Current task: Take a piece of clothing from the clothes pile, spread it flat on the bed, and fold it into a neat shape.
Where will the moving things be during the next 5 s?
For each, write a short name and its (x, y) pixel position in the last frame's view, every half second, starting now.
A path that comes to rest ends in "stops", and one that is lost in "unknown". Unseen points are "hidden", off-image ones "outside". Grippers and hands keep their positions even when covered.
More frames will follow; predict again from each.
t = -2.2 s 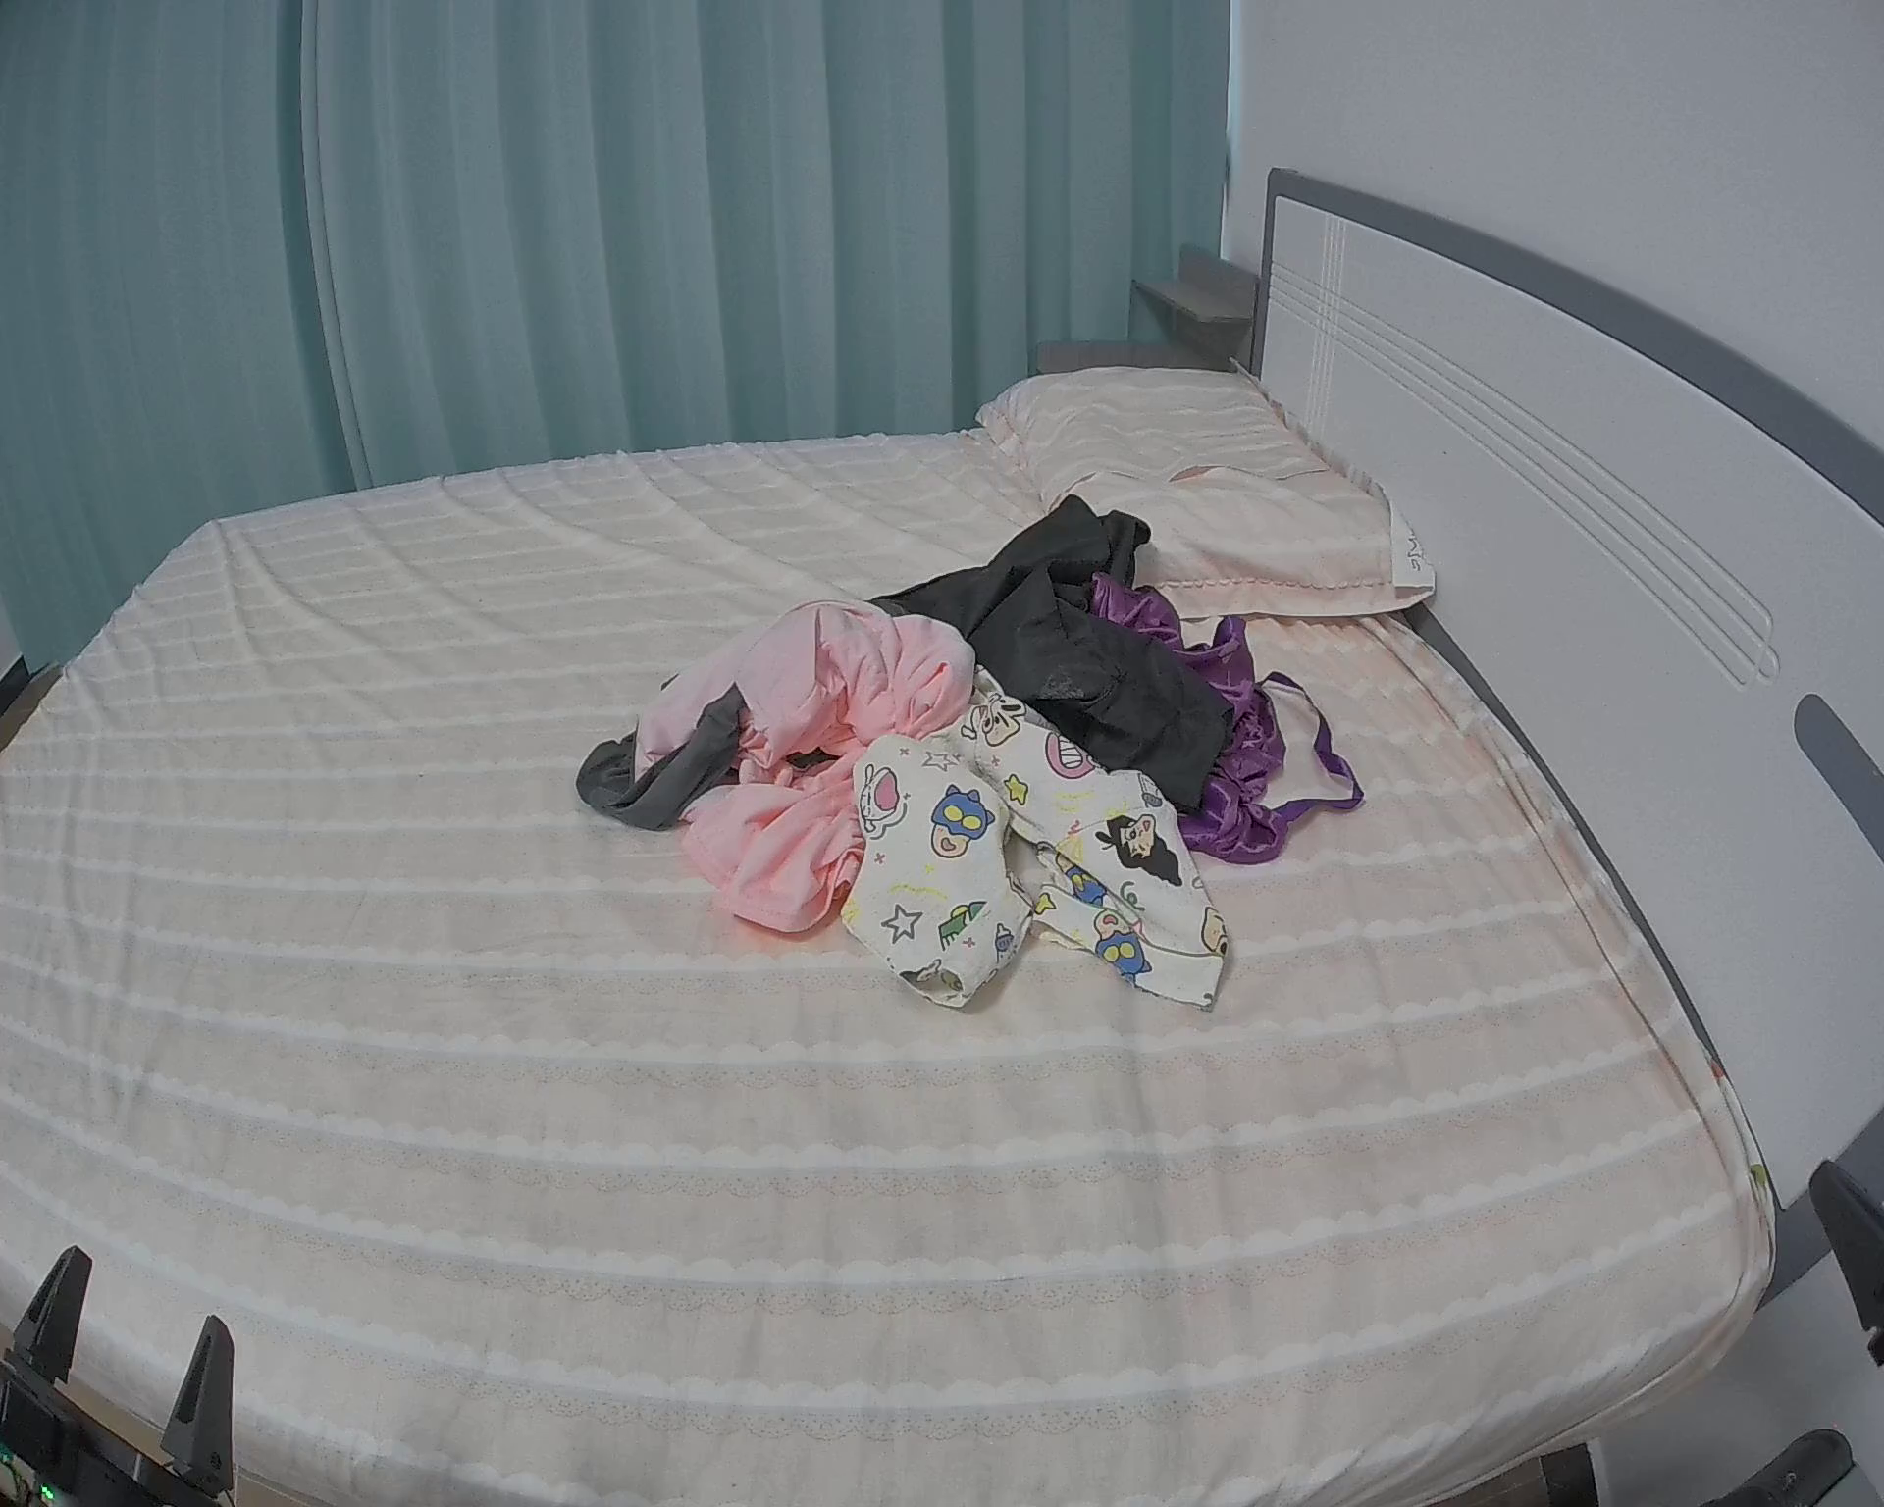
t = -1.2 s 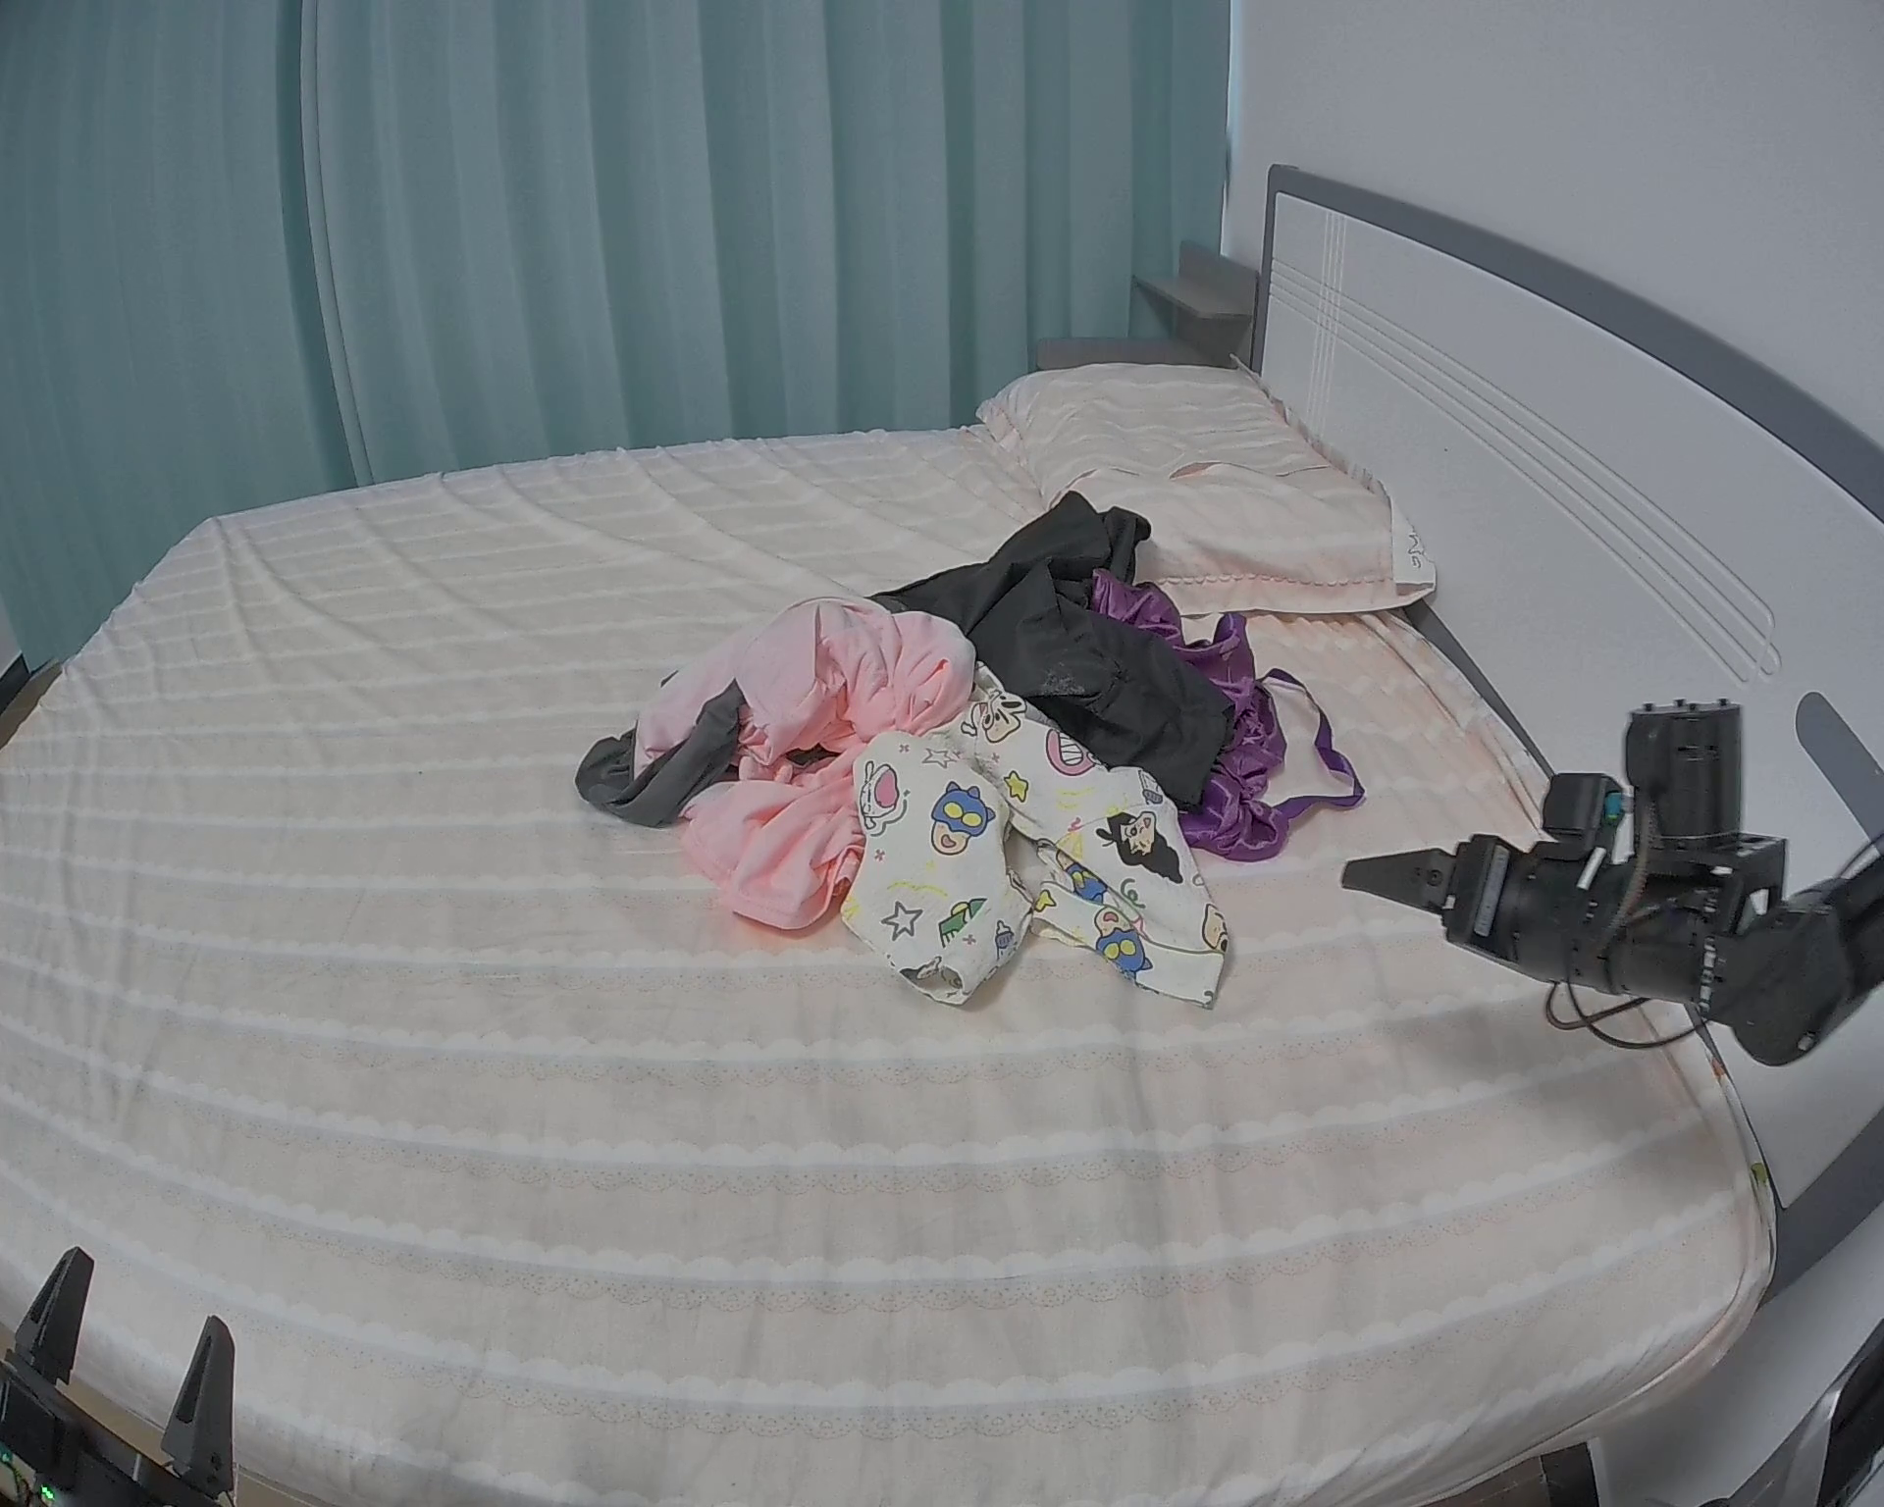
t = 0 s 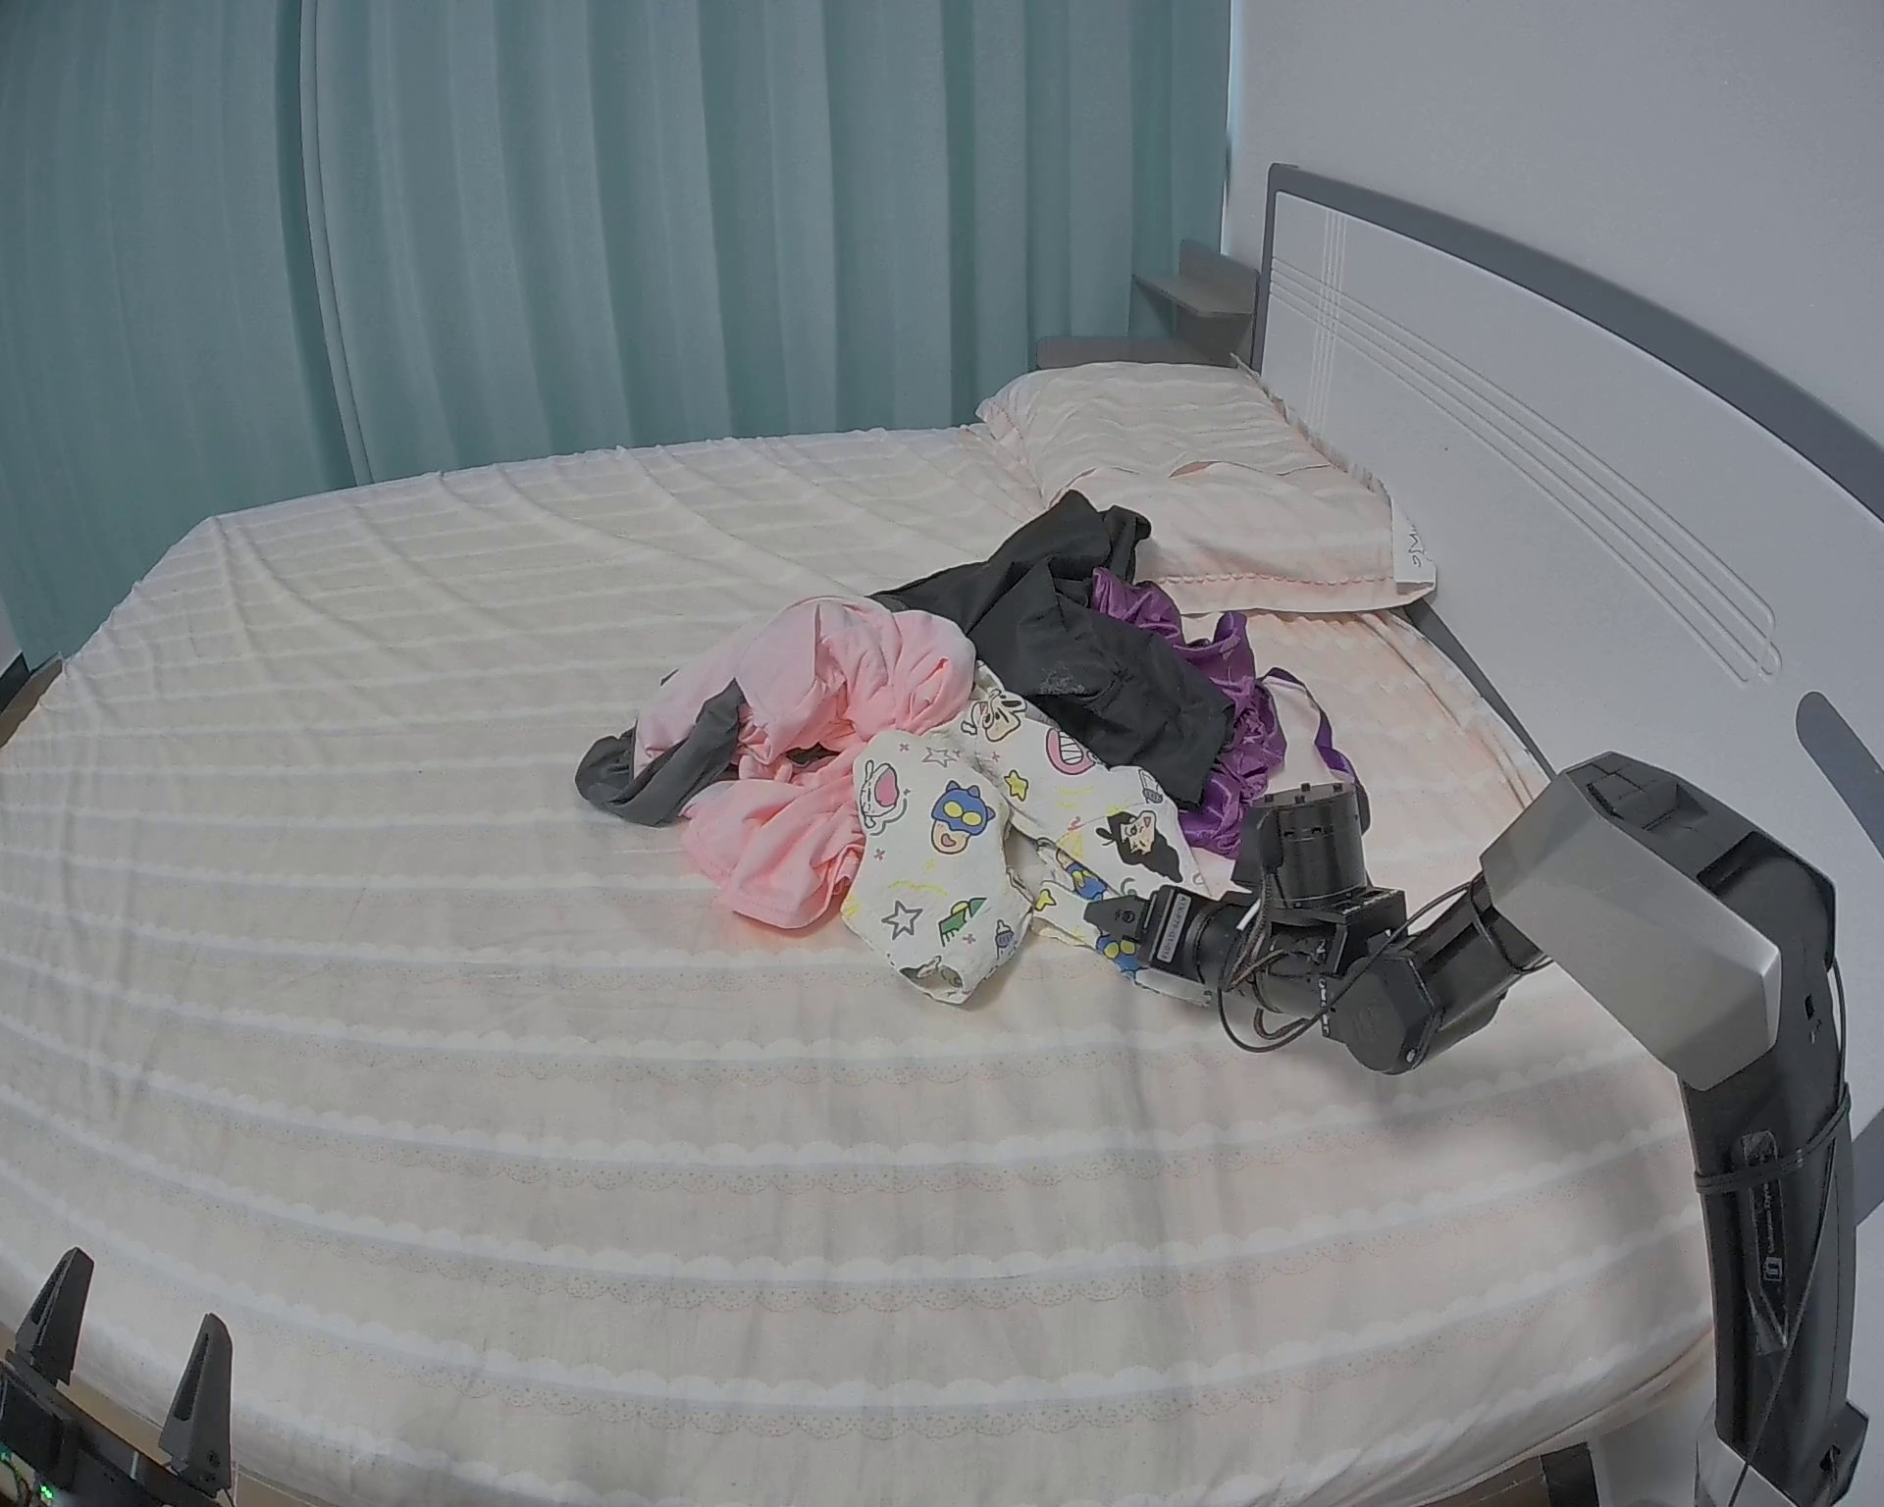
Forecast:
white cartoon-print pajama shirt: (1030, 842) (1025, 842) (1024, 847) (1039, 872) (1054, 898) (1065, 918) (1063, 915) (1069, 915) (1123, 922) (1177, 929) (1230, 936)
robot's left gripper: (130, 1324) (130, 1323) (130, 1323) (130, 1323) (131, 1324) (131, 1324) (131, 1324) (83, 1270) (279, 1182) (625, 1092) (839, 1055)
robot's right gripper: (1168, 934) (1160, 929) (1188, 960) (1240, 1063) (1222, 1143) (1143, 1109) (1128, 1115) (1207, 1101) (1364, 1079) (1498, 993) (1550, 898)

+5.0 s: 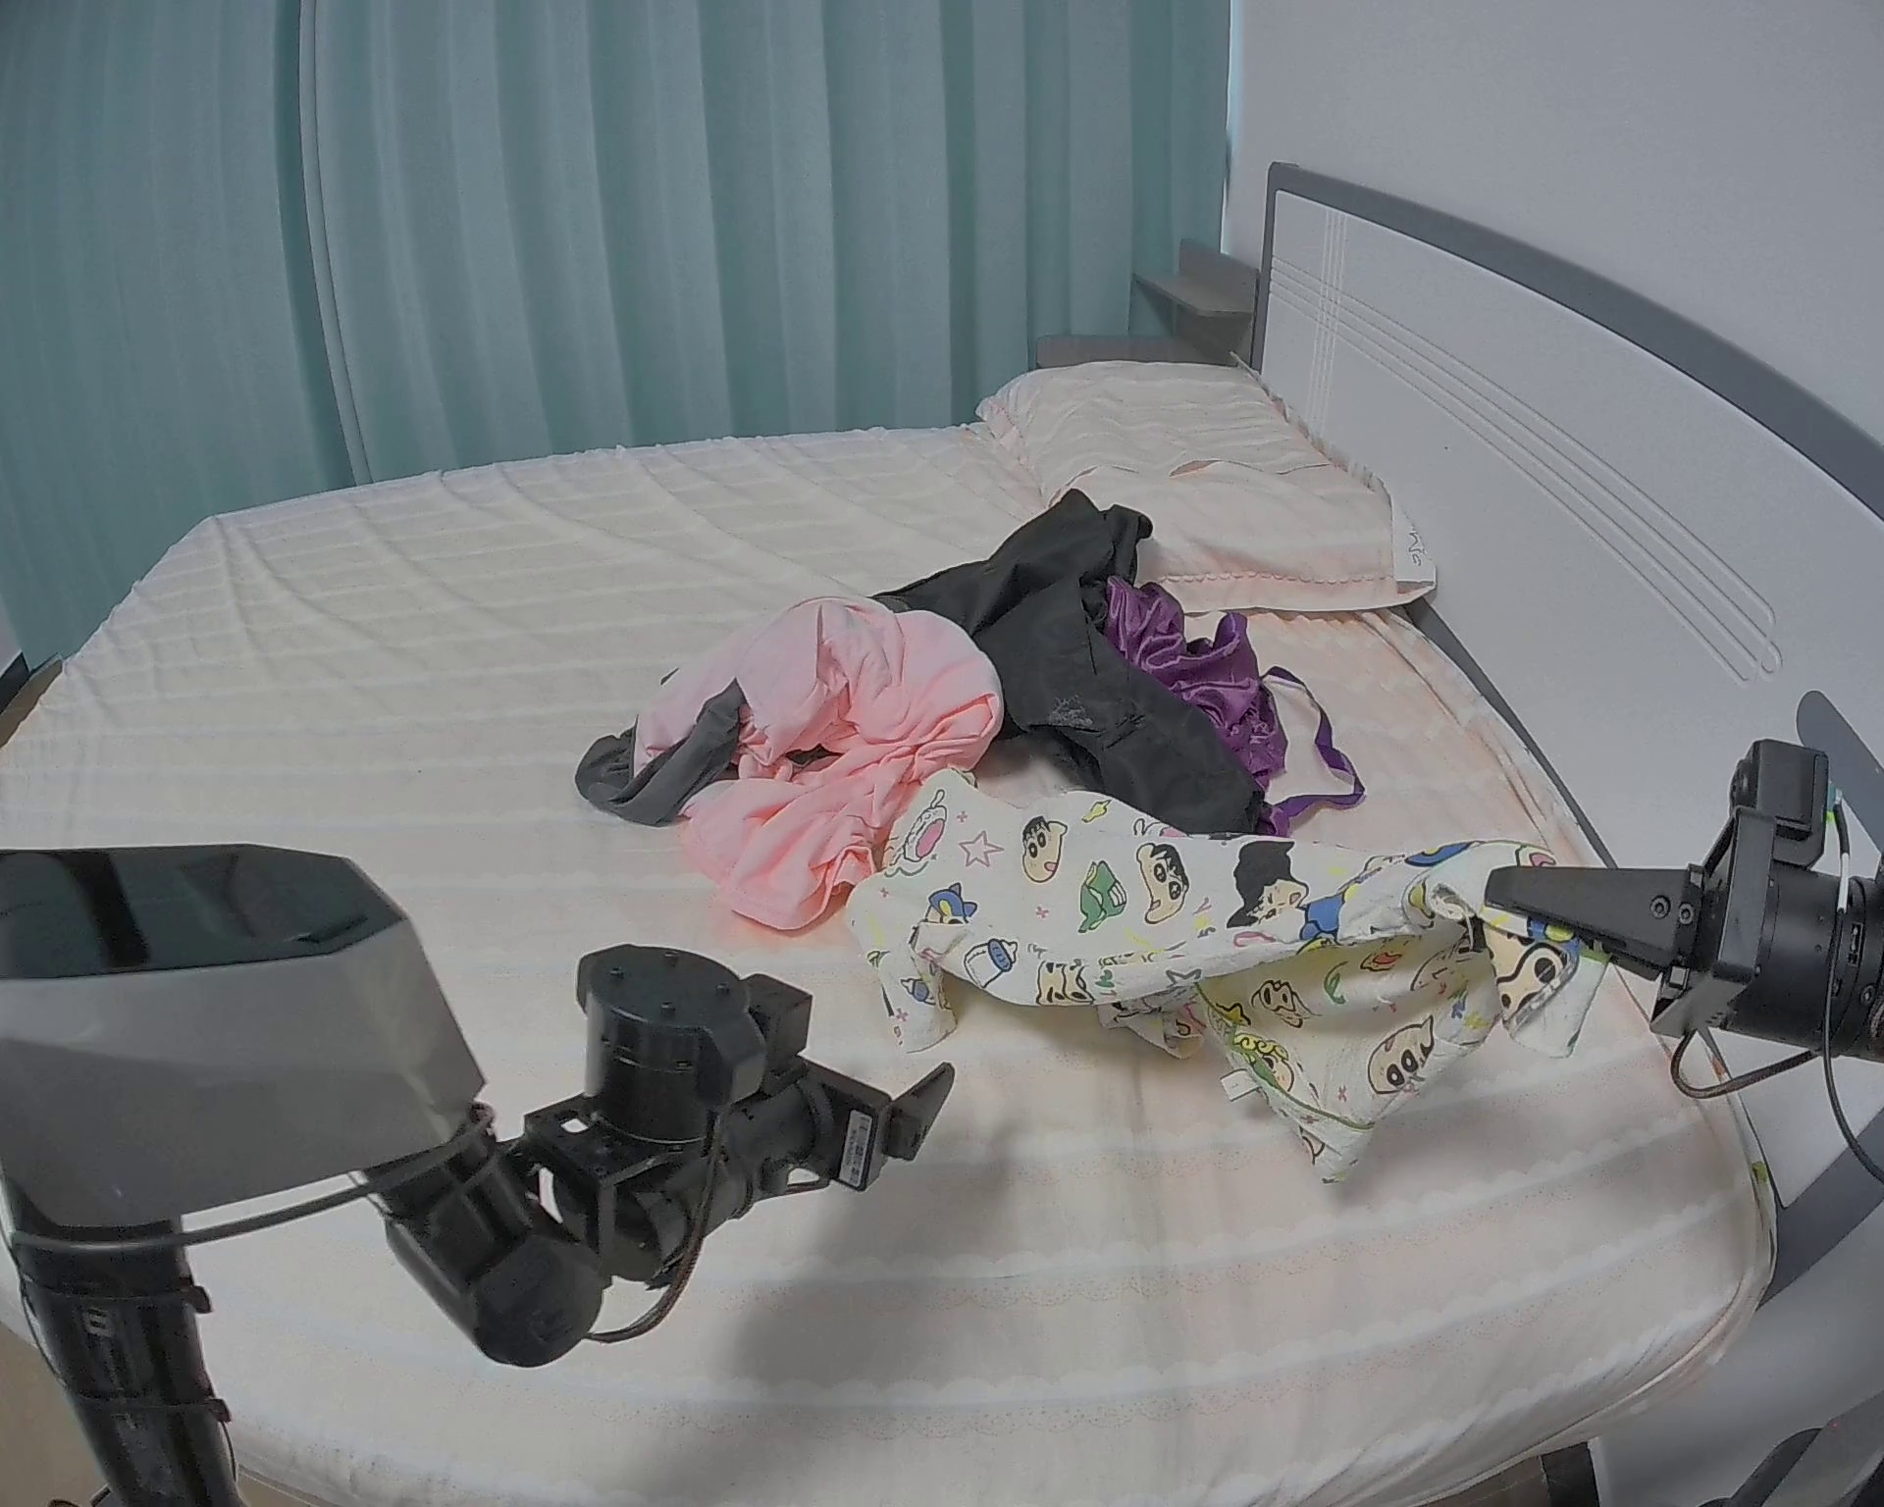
white cartoon-print pajama shirt: (1230, 936) (1228, 933) (1225, 931) (1208, 936) (1183, 951) (1139, 997) (1108, 1042) (1095, 1051) (1080, 1026) (1077, 1004) (1106, 1006)
robot's left gripper: (839, 1055) (872, 990) (901, 964) (849, 1009) (730, 855) (605, 723) (718, 977) (748, 1041) (732, 1076) (693, 1047) (667, 1022)
robot's right gripper: (1550, 898) (1536, 857) (1519, 851) (1518, 846) (1505, 729) (1507, 561) (1336, 855) (1340, 900) (1370, 891) (1375, 877) (1386, 833)

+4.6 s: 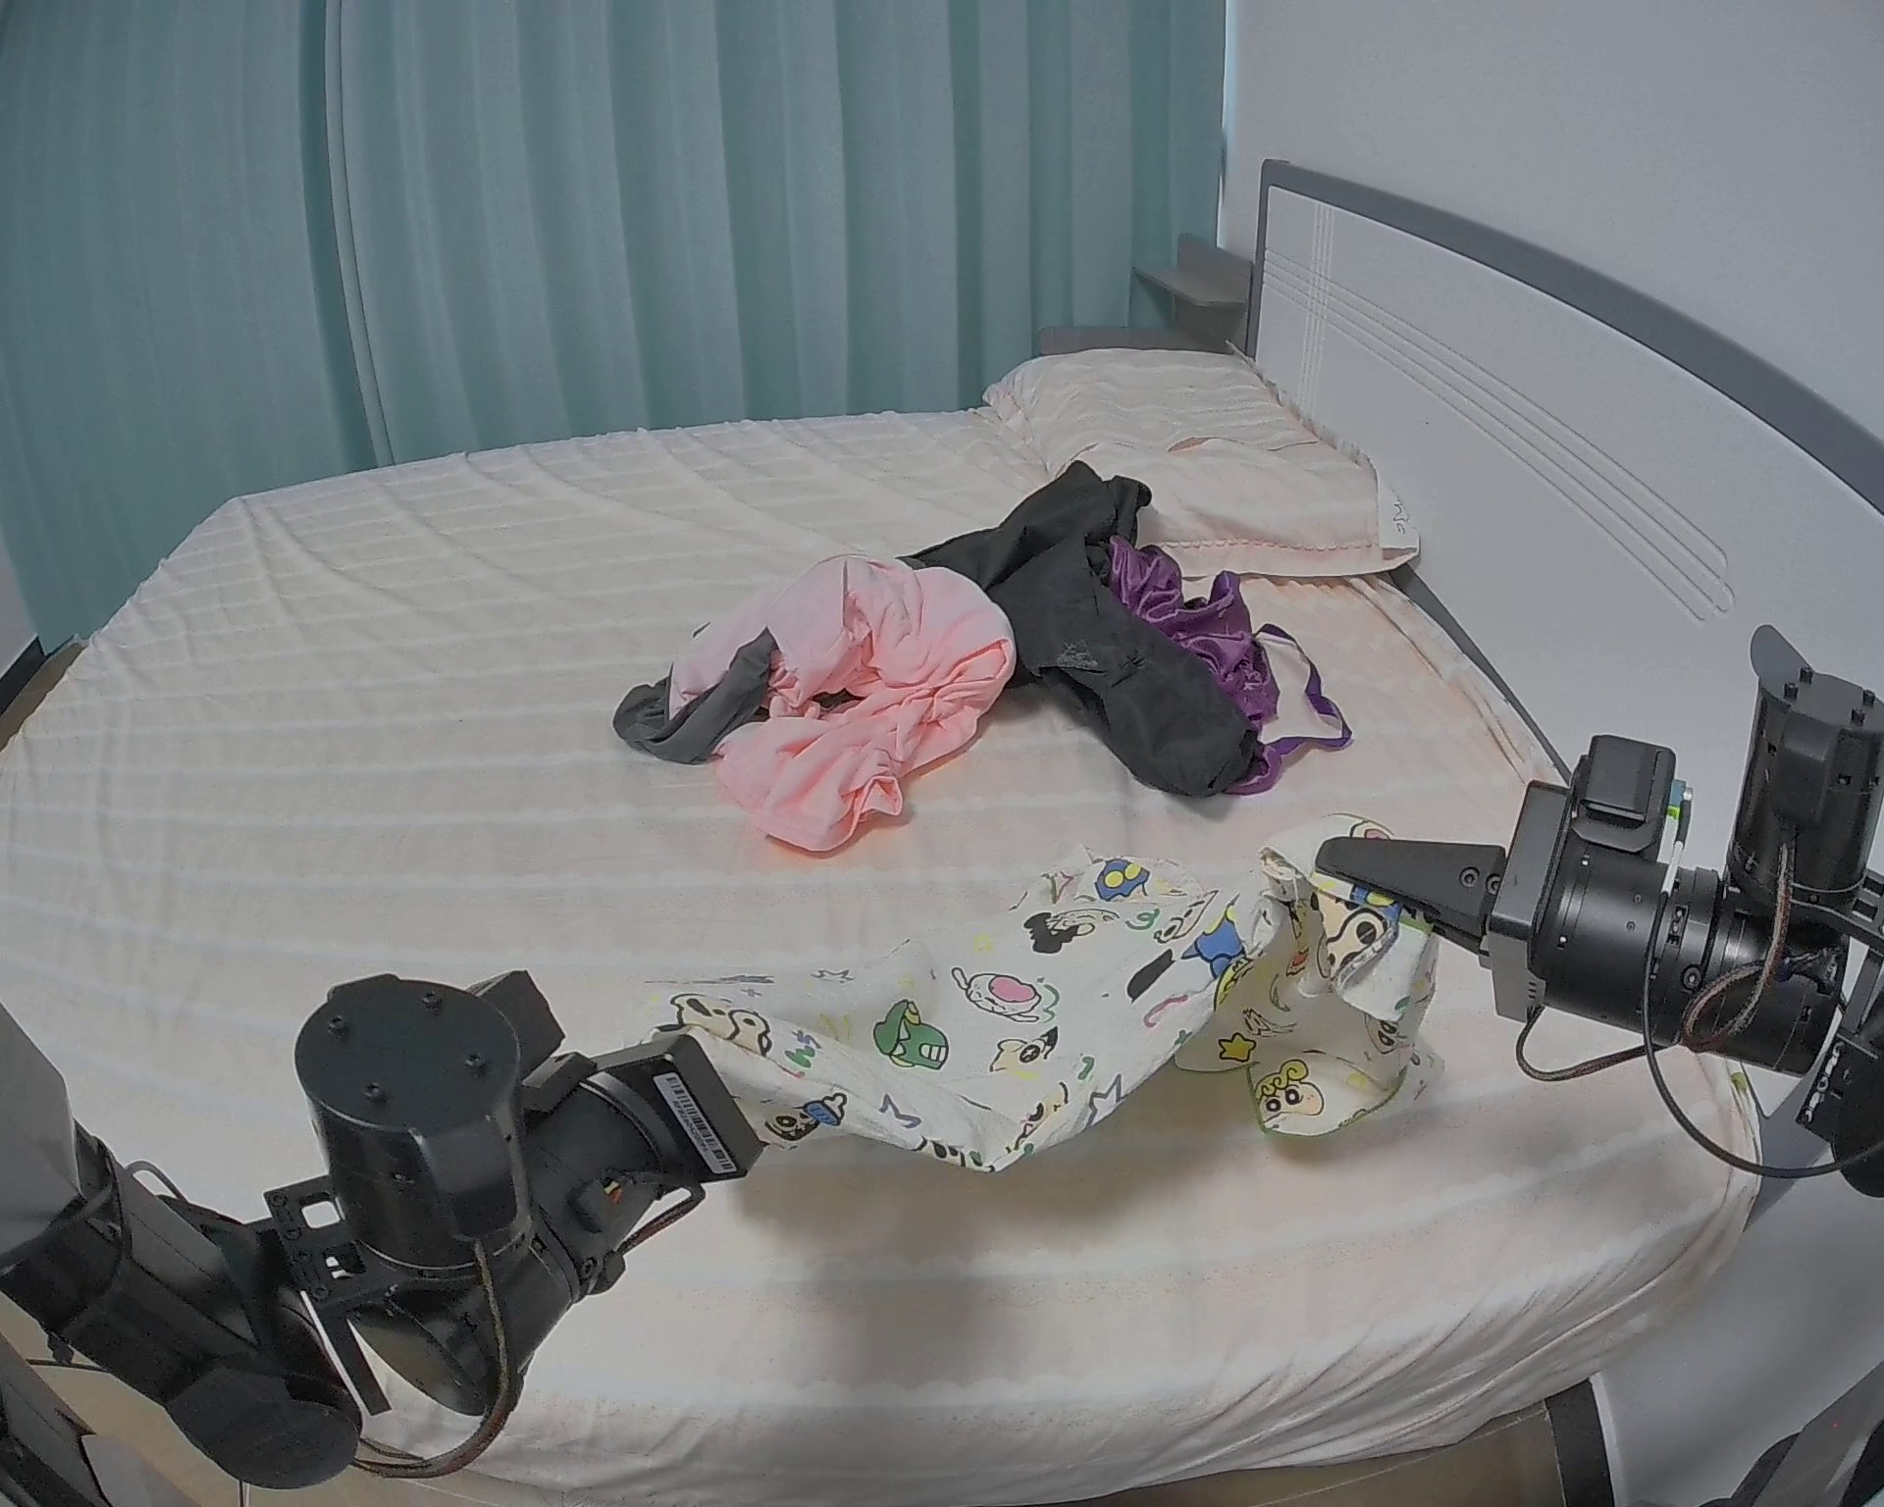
white cartoon-print pajama shirt: (1077, 1001) (1113, 1007) (1133, 1018) (1135, 1022) (1136, 1026) (1140, 1054) (1139, 1076) (1135, 1053) (1163, 912) (1142, 801) (1152, 894)
robot's left gripper: (686, 1040) (665, 1020) (653, 1006) (638, 999) (635, 999) (630, 1001) (634, 1039) (578, 1047) (359, 803) (369, 705) (551, 868)
robot's right gripper: (1378, 872) (1387, 826) (1386, 807) (1383, 782) (1381, 785) (1392, 794) (1444, 861) (1593, 878) (1848, 599) (1699, 341) (1546, 426)

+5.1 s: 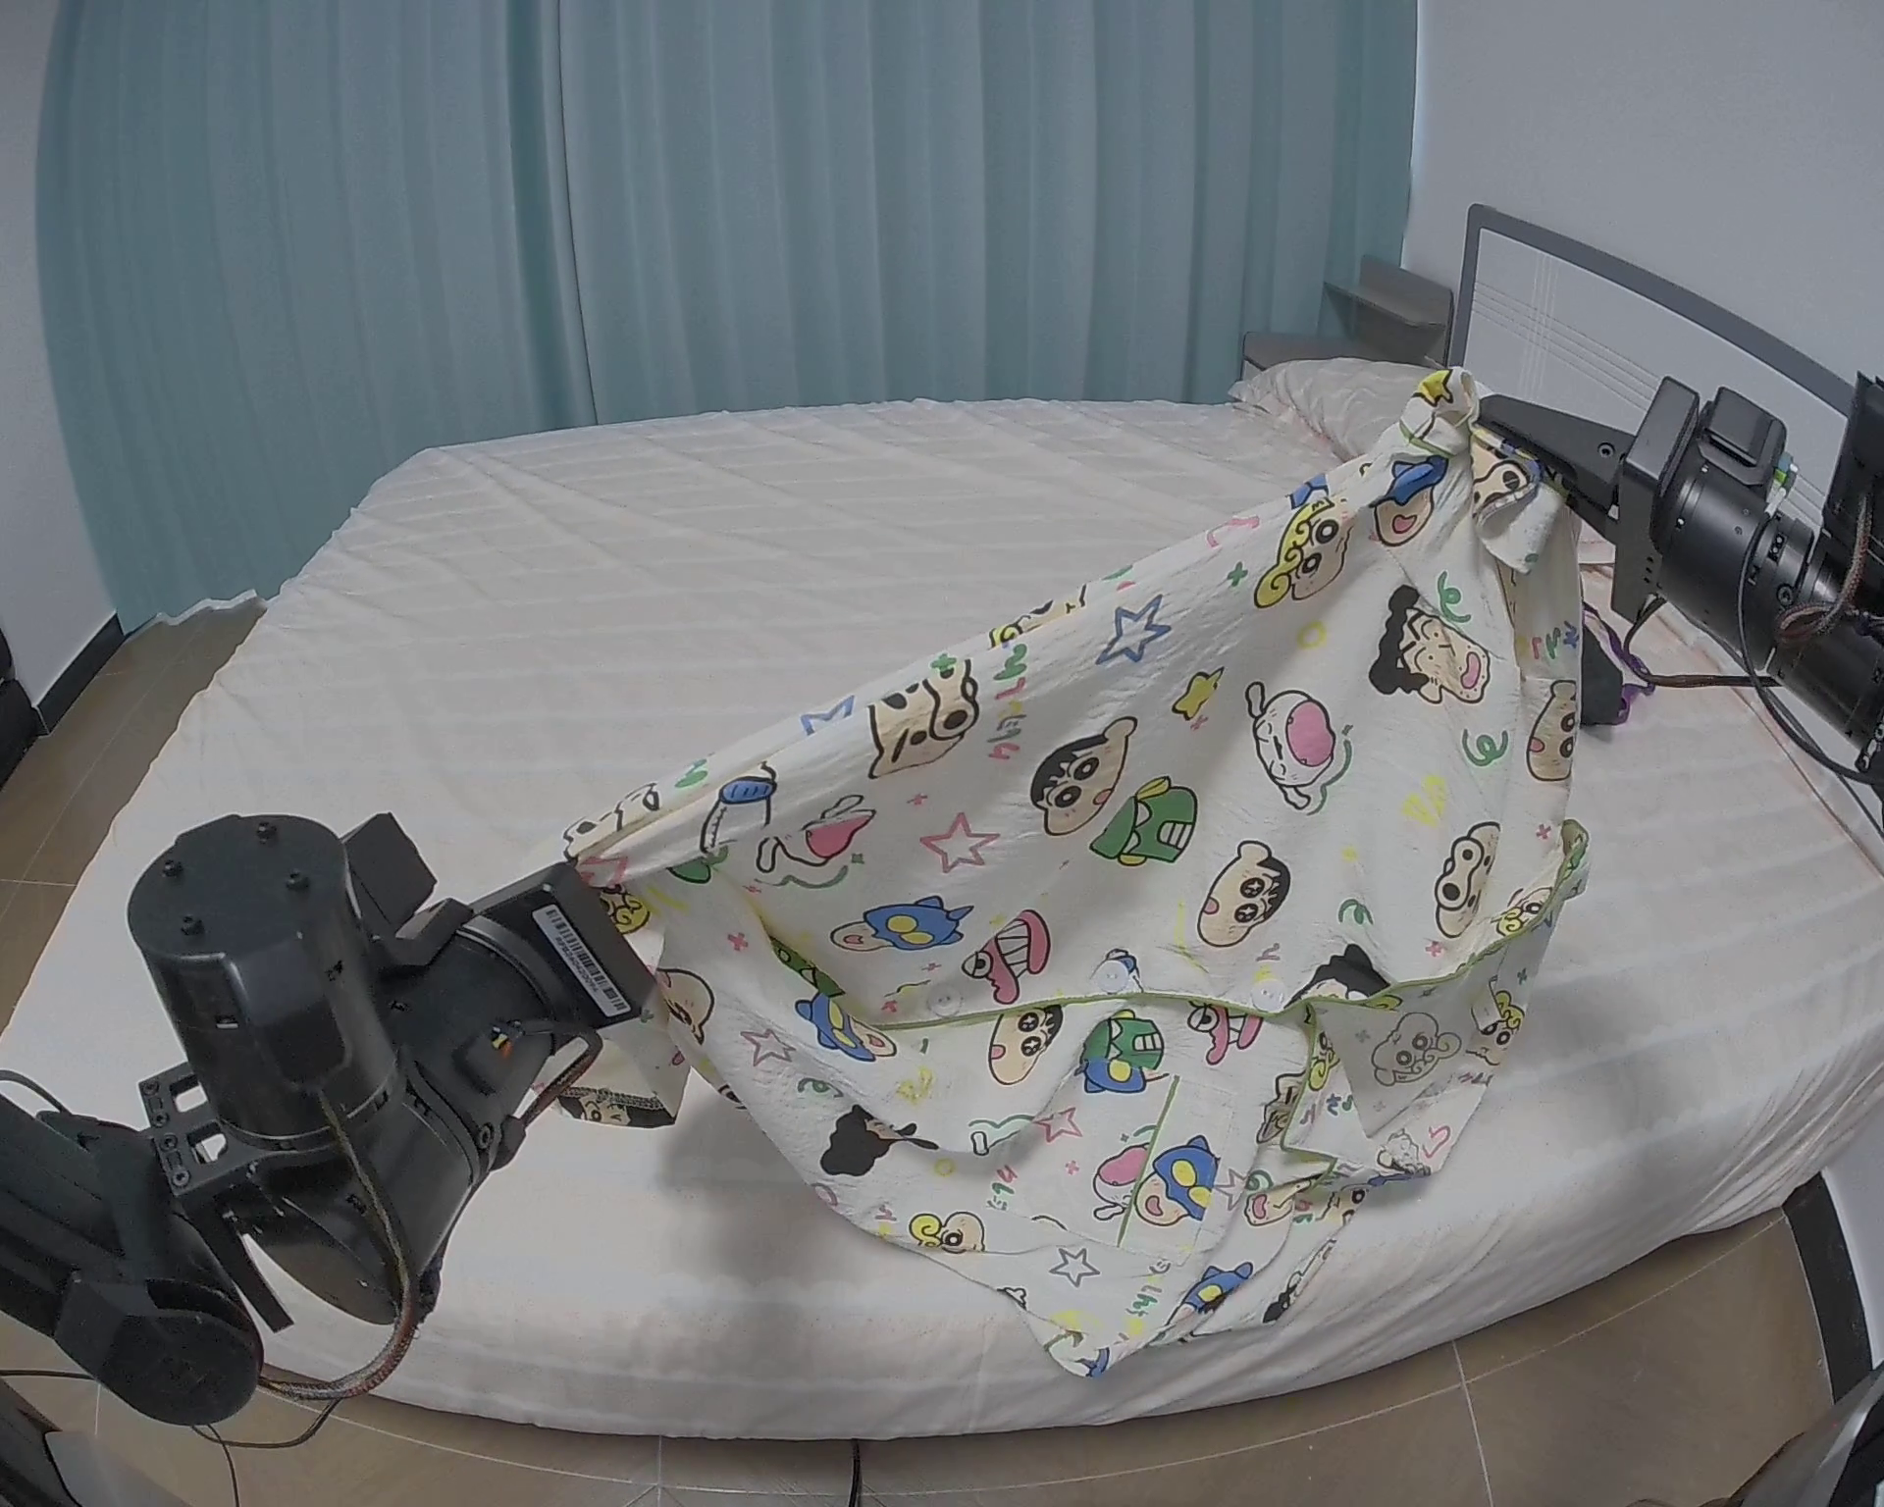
white cartoon-print pajama shirt: (1154, 912) (1136, 954) (1130, 1018) (1118, 1063) (1102, 1103) (1089, 1124) (1089, 1124) (1089, 1124) (1089, 1124) (1094, 1121) (1133, 1105)
robot's left gripper: (565, 883) (591, 877) (620, 944) (651, 978) (637, 974) (542, 922) (522, 993) (525, 1081) (545, 1094) stops
robot's right gripper: (1531, 437) (1464, 465) (1390, 553) (1351, 619) (1316, 634) (1339, 723) (1457, 969) (1485, 1084) (1449, 1114) (1449, 1114) (1558, 1035)

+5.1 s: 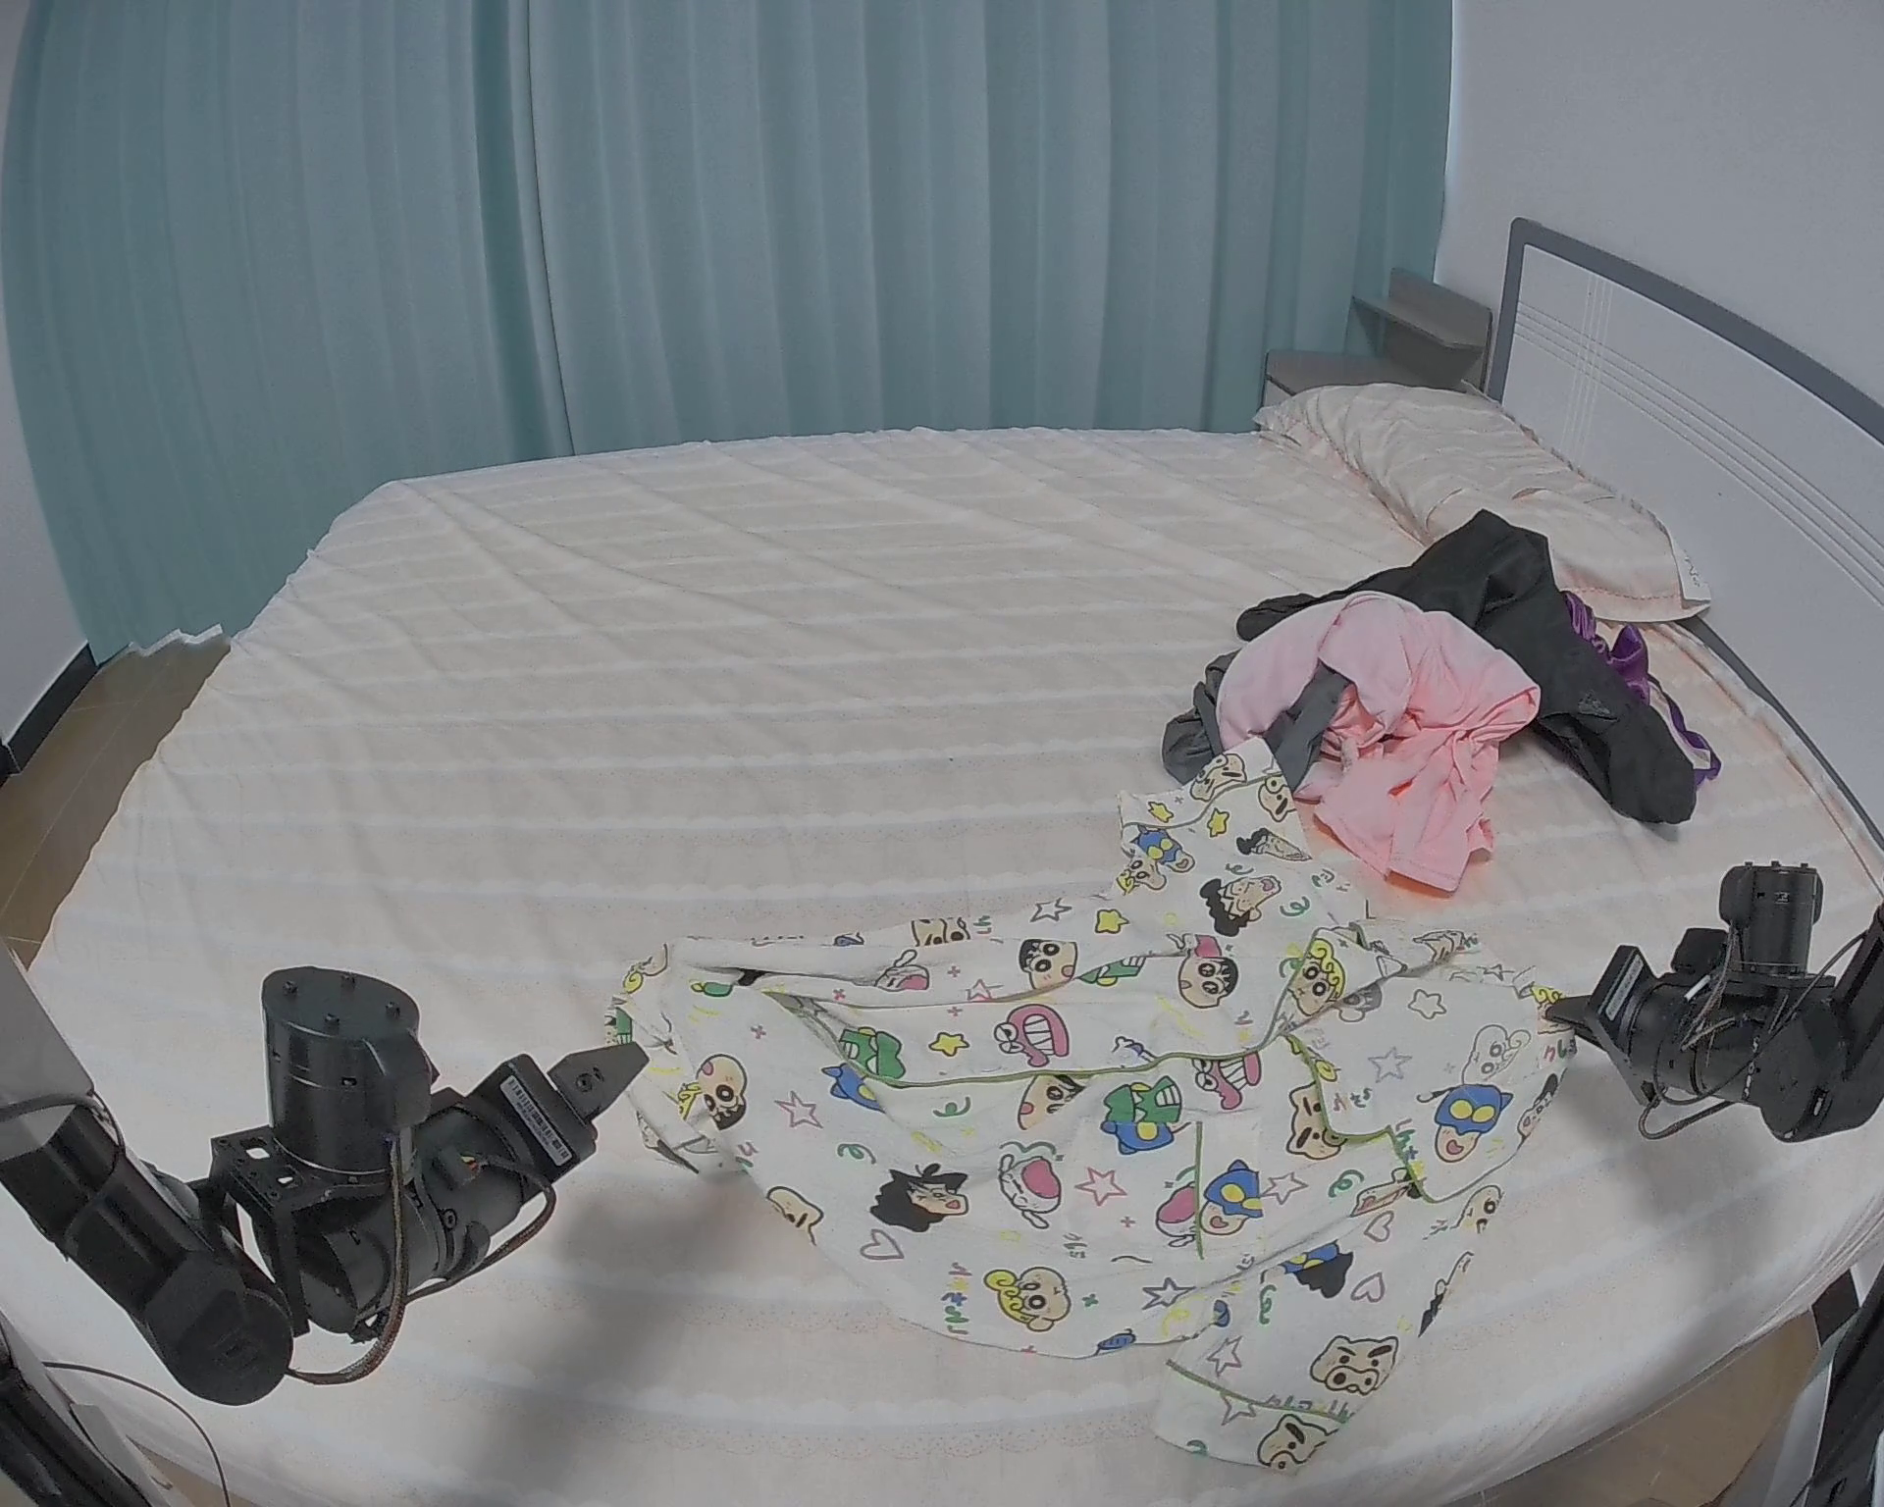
white cartoon-print pajama shirt: (1145, 1101) (1160, 1098) (1160, 1098) (1152, 1061) (1144, 1023) (1139, 1001) (1138, 995) (1132, 975) (1123, 954) stops
robot's left gripper: (556, 1114) (582, 1147) (614, 1149) (643, 1184) (644, 1185) (641, 1184) (640, 1183) (646, 1155) (708, 1131) (724, 1103) (733, 1065)
robot's right gripper: (1577, 1018) (1601, 997) (1534, 1035) (1456, 1195) (1390, 1271) (1332, 1272) (1350, 1260) (1544, 1077) (1635, 931) (1630, 914) (1621, 920)

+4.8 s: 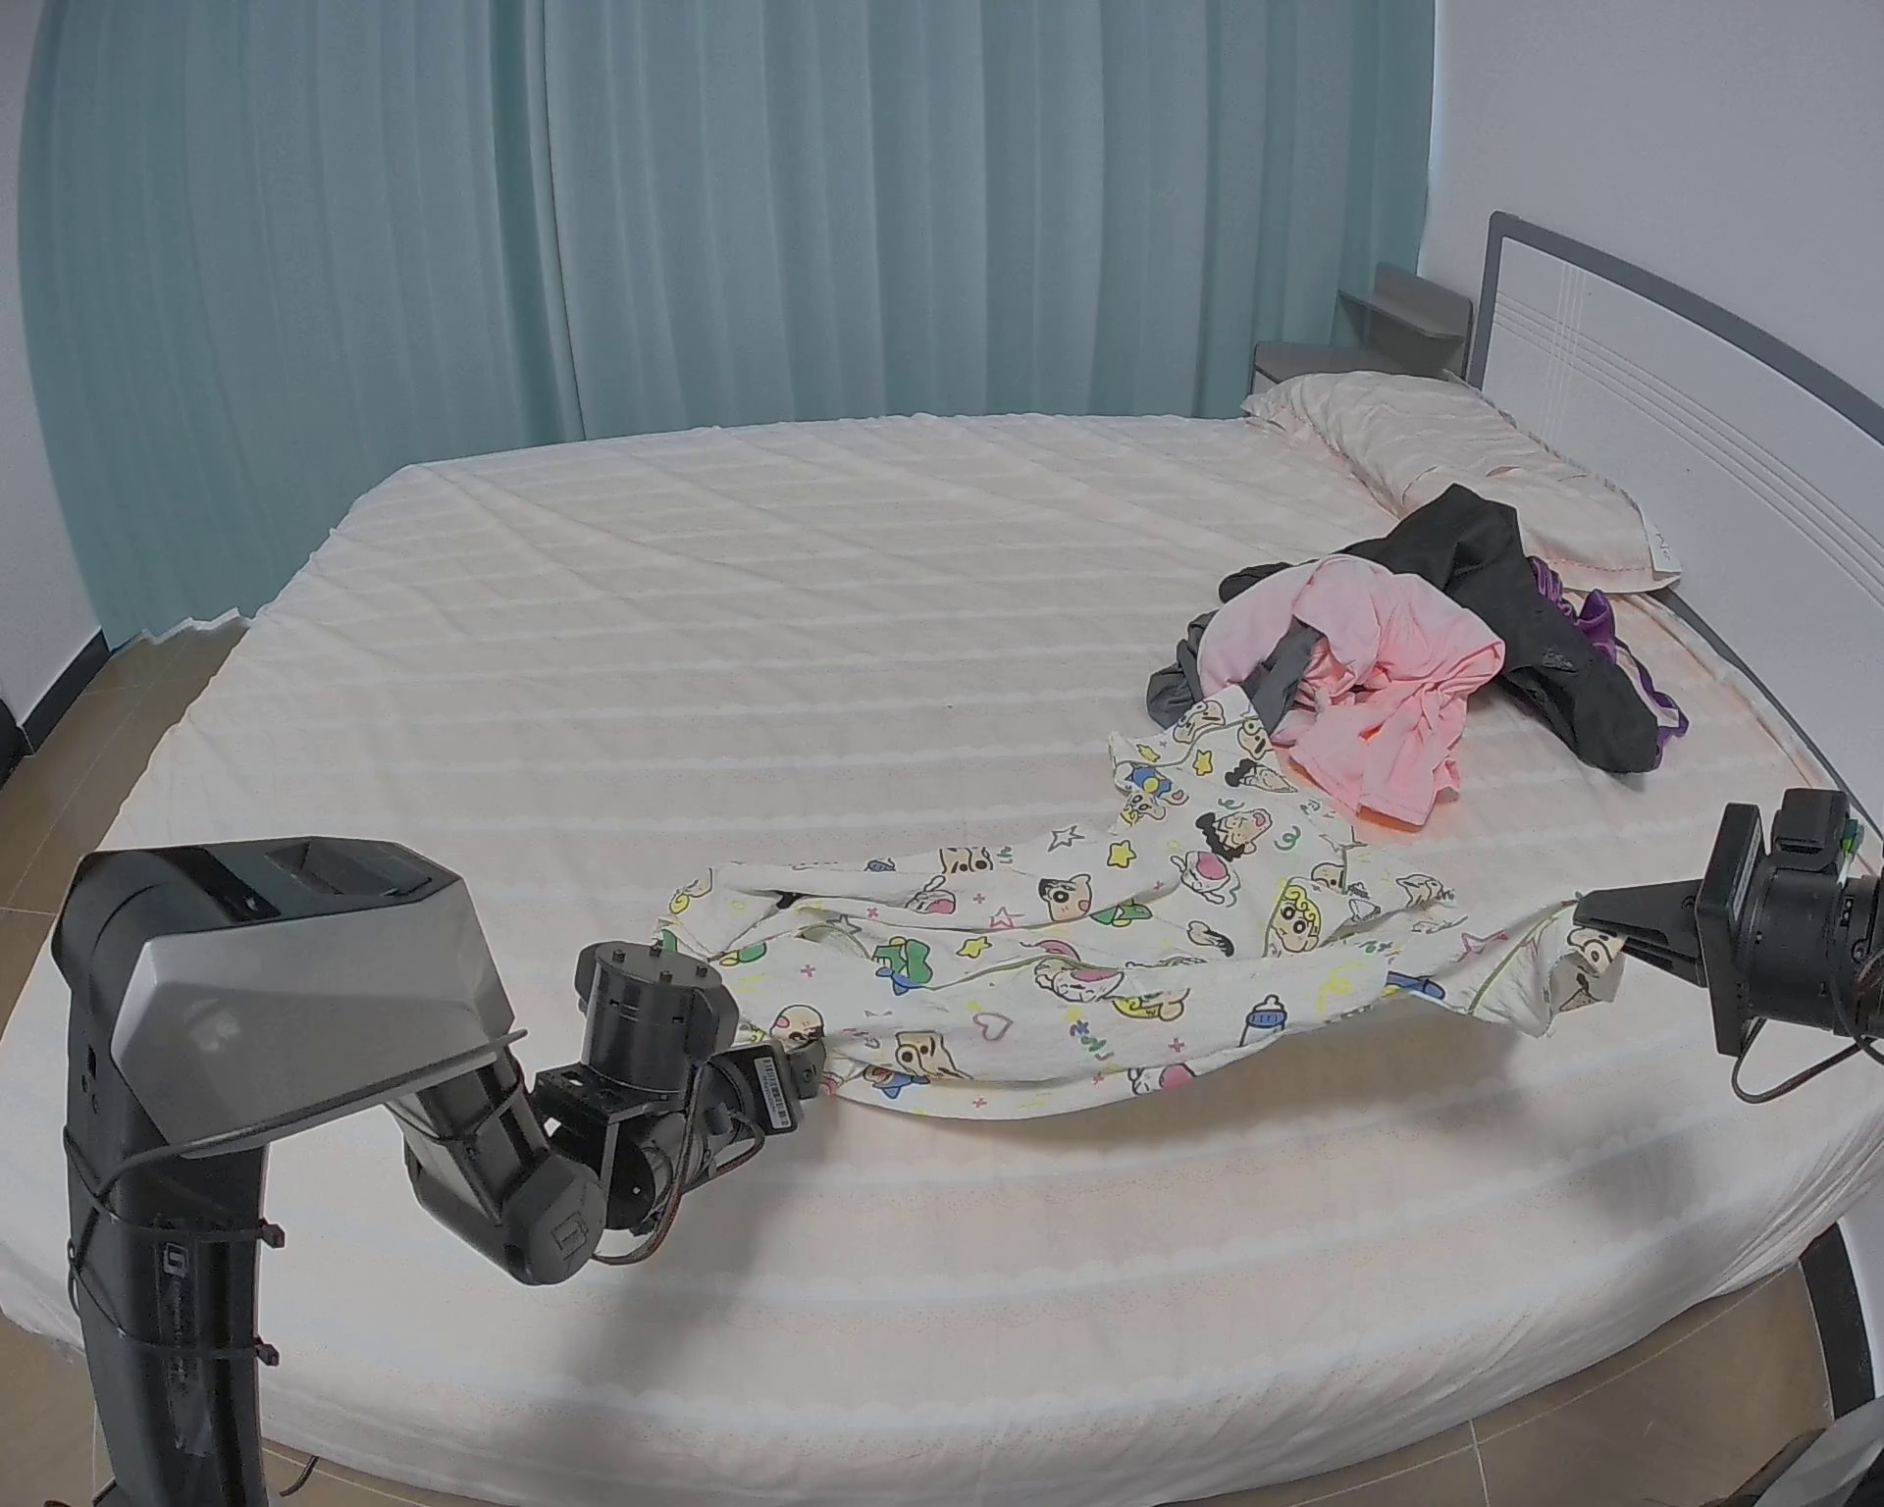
white cartoon-print pajama shirt: (1122, 948) (1113, 948) (1106, 994) (1099, 1041) (1094, 1060) (1092, 1039) (1089, 1018) (1095, 1063) (1100, 1121) stops
robot's left gripper: (738, 1068) (692, 1049) (594, 1040) (532, 1175) (523, 1158) (576, 1075) (638, 960) (646, 935) (643, 919) (650, 920) (653, 942)
robot's right gripper: (1623, 918) (1623, 909) (1623, 893) (1594, 1065) (1596, 1131) (1544, 1087) (1533, 1095) (1531, 1099) stops

